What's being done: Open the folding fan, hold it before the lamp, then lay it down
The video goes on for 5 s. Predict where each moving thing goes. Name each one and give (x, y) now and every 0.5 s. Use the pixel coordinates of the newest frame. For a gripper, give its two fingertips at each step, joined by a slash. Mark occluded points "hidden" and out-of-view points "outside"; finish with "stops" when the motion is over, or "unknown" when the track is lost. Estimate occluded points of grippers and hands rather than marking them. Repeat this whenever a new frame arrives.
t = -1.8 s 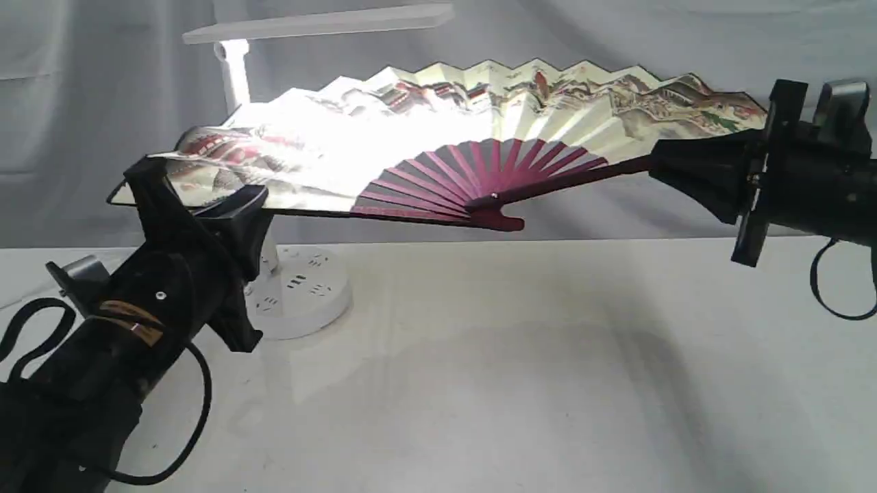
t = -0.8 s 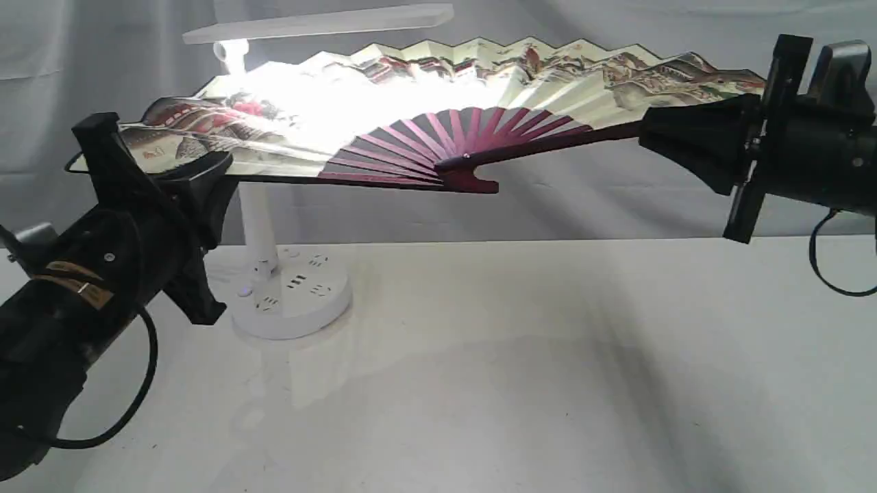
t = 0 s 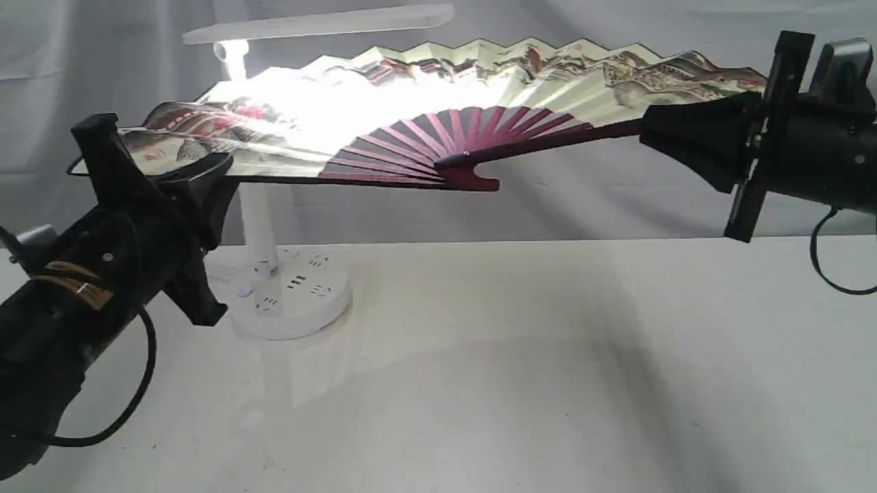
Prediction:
painted paper folding fan: (426, 114) (427, 110) (428, 107) (429, 105) (429, 105) (429, 105) (429, 105) (432, 107) (445, 148) (506, 205) (565, 255)
robot's left gripper: (225, 164)/(223, 159) (225, 161)/(223, 156) (223, 166)/(220, 162) (222, 166)/(219, 161) (221, 166)/(219, 161) (221, 166)/(219, 161) (222, 166)/(219, 161) (223, 166)/(220, 162) (239, 207)/(237, 203) (297, 266)/(296, 263) (375, 290)/(375, 287)
robot's right gripper: (648, 120)/(647, 130) (653, 97)/(652, 107) (652, 108)/(651, 118) (652, 108)/(651, 118) (652, 108)/(651, 117) (652, 108)/(651, 117) (652, 108)/(651, 117) (652, 108)/(651, 117) (650, 161)/(650, 170) (714, 236)/(714, 245) (765, 291)/(766, 299)

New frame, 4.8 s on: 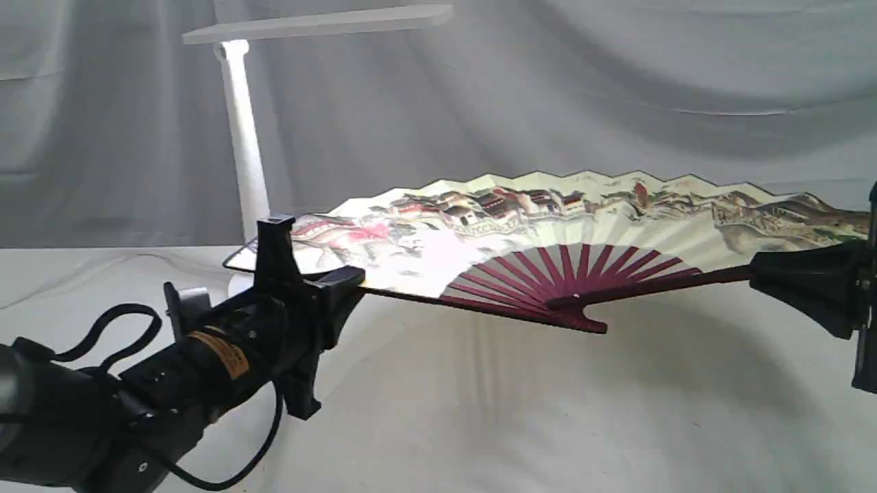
painted paper folding fan: (554, 244) (588, 277) (615, 298) (637, 312) (655, 320) stops
robot's left gripper: (356, 278)/(355, 275) (407, 301)/(407, 298) (440, 312)/(440, 310) (449, 322)/(449, 319) (434, 318)/(432, 294) (441, 313)/(440, 289) (457, 320)/(455, 273) (465, 305)/(468, 289) (327, 274)/(329, 274) (181, 295)/(182, 295) (136, 337)/(136, 337)
robot's right gripper: (754, 268)/(754, 276) (786, 325)/(786, 333) (801, 343)/(802, 351) (810, 354)/(812, 364) (840, 369)/(849, 395) (834, 352)/(852, 407) (838, 323)/(858, 380) (817, 327)/(849, 381) (843, 401)/outside (773, 400)/(805, 411) (790, 447)/(825, 449)

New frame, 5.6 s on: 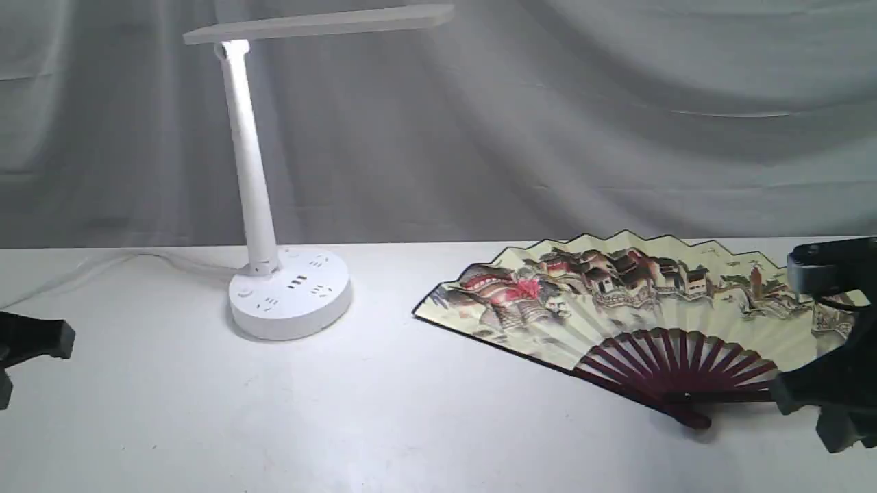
robot's left gripper: (0, 397)/(0, 397) (5, 399)/(5, 399) outside outside outside outside outside outside outside outside outside
robot's right gripper: (828, 443)/(863, 439) (846, 441)/(847, 441) (857, 404)/(857, 404) outside outside outside outside outside outside outside outside

